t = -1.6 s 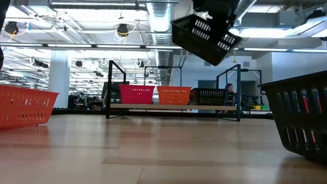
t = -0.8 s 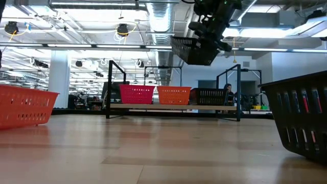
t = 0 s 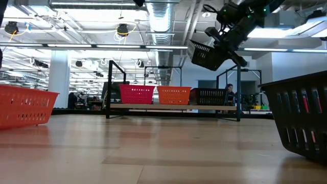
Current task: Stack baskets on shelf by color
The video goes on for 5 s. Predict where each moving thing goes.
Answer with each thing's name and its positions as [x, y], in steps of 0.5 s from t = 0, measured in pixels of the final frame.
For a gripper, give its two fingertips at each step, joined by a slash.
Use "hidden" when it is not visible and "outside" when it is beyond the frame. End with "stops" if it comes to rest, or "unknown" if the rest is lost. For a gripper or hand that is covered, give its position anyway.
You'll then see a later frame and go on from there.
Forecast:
black plastic basket: [208, 55] [207, 61] [205, 67] [206, 68] [207, 68] [208, 70] [210, 71] [208, 71] [208, 72] [206, 75] [209, 79]
wooden shelf with black frame: [174, 97] [173, 97] [172, 97] [172, 97] [173, 97] [174, 97] [176, 97] [176, 97] [176, 97] [176, 97] [182, 97]
pink plastic basket: [137, 94] [136, 94] [136, 94] [136, 94] [136, 94] [137, 94] [139, 94] [140, 94] [140, 94] [140, 94] [145, 94]
orange plastic basket: [174, 95] [173, 95] [173, 95] [173, 95] [174, 95] [175, 95] [177, 95] [177, 95] [177, 95] [177, 95] [182, 95]
black plastic basket: [208, 97] [208, 97] [207, 97] [208, 97] [208, 97] [209, 97] [212, 97] [212, 97] [212, 97] [212, 97] [217, 97]
robot's right gripper: [207, 66]/[207, 66] [208, 78]/[208, 78] [209, 82]/[209, 82] [215, 85]/[215, 85] [217, 86]/[217, 86] [219, 88]/[219, 88] [221, 89]/[221, 89] [219, 88]/[220, 89] [219, 88]/[220, 89] [217, 88]/[220, 89] [215, 79]/[219, 80]

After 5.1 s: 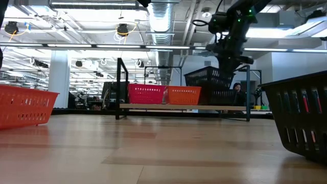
black plastic basket: [209, 80] [215, 85] [218, 89] [218, 93] [219, 96] stops
orange plastic basket: [21, 106] [21, 106] [21, 106] [21, 106] [21, 106] [21, 106] [21, 106] [24, 106] [28, 106] [31, 106] [65, 74]
robot's left gripper: [146, 7]/[147, 4] [146, 7]/[147, 4] [146, 7]/[147, 5] [146, 7]/[147, 5] [139, 10]/[141, 7] [122, 9]/[124, 6] [57, 22]/[64, 21] [21, 53]/[30, 53] [12, 85]/[23, 85] [11, 104]/[18, 104] [63, 59]/[63, 59]
robot's right gripper: [219, 78]/[223, 79] [216, 73]/[220, 74] [214, 79]/[215, 79] [209, 75]/[209, 75] [224, 46]/[224, 46] [226, 61]/[226, 61] [223, 48]/[224, 49] [223, 37]/[223, 37] [226, 25]/[226, 26] [227, 21]/[227, 21] [226, 22]/[226, 22]

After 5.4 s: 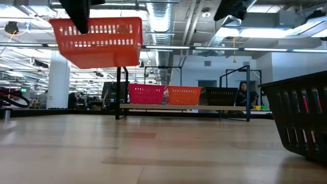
orange plastic basket: [98, 42] [133, 21] [150, 25] [163, 29] [167, 29] [171, 32] [173, 31] [175, 31] [179, 33] [185, 38] [184, 53]
robot's left gripper: [84, 35]/[84, 35] [123, 17]/[123, 17] [138, 13]/[138, 13] [150, 19]/[150, 19] [153, 21]/[153, 21] [157, 29]/[157, 29] [159, 28]/[159, 28] [164, 26]/[164, 26] [165, 27]/[165, 27] [167, 23]/[167, 22] [120, 24]/[119, 21]
robot's right gripper: [213, 19]/[213, 19] outside [184, 6]/[183, 12] [194, 26]/[192, 31] [187, 35]/[185, 40] [186, 33]/[184, 39] [191, 31]/[189, 37] [191, 23]/[189, 31] [201, 43]/[197, 52] [199, 59]/[199, 59] [195, 68]/[195, 68]

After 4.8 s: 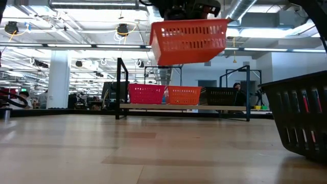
orange plastic basket: [189, 41] [182, 62] [189, 50] [190, 52] [184, 67] [183, 77] [185, 78] [184, 76] [186, 77] [185, 76] [182, 83]
robot's left gripper: [160, 10]/[160, 5] [114, 31]/[117, 29] [101, 42]/[102, 42] [64, 52]/[58, 53] [62, 43]/[58, 43] [64, 43]/[61, 42] [69, 42]/[65, 43] stops
robot's right gripper: [195, 62]/[195, 62] [189, 68]/[189, 68] [208, 51]/[208, 51] [197, 65]/[197, 65] [192, 83]/[192, 83] [194, 86]/[194, 86] [195, 84]/[195, 84] [194, 82]/[194, 82] [197, 83]/[197, 83] [195, 82]/[195, 82] [193, 92]/[193, 92]

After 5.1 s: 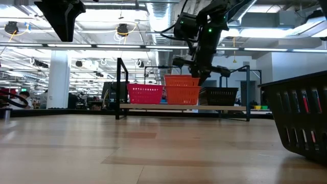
orange plastic basket: [182, 84] [180, 84] [179, 84] [180, 84] [181, 83] [181, 82] [178, 75] [170, 68] [164, 69] [172, 70] [196, 44]
robot's right gripper: [191, 91]/[192, 91] [182, 76]/[189, 78] [180, 70]/[188, 73] [192, 75]/[195, 75] [192, 74]/[193, 74] [191, 72]/[191, 72] [188, 63]/[188, 63] [184, 61]/[184, 61] [177, 61]/[177, 61] [182, 64]/[182, 64] [208, 32]/[208, 32]

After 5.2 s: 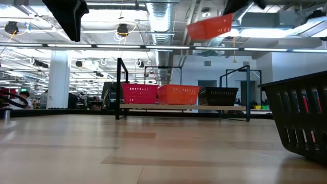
orange plastic basket: [209, 27] [199, 24] [180, 51] [176, 75] [180, 80] [179, 80] [180, 82] [181, 83] [181, 86] [180, 90] [180, 91]
robot's left gripper: [77, 42]/[74, 42] [79, 42]/[76, 41] [80, 42]/[77, 41] [81, 42]/[78, 41] [81, 42]/[78, 41] [81, 42]/[78, 41] [81, 42]/[78, 41] [81, 42]/[78, 41] [84, 41]/[81, 40] stops
robot's right gripper: [223, 17]/[223, 17] [212, 21]/[212, 21] [192, 50]/[192, 50] [189, 71]/[189, 71] [194, 75]/[194, 75] [192, 73]/[193, 75] [184, 59]/[188, 65] [185, 58]/[190, 63] [186, 75]/[192, 79] [181, 69]/[186, 73] [180, 54]/[180, 55]

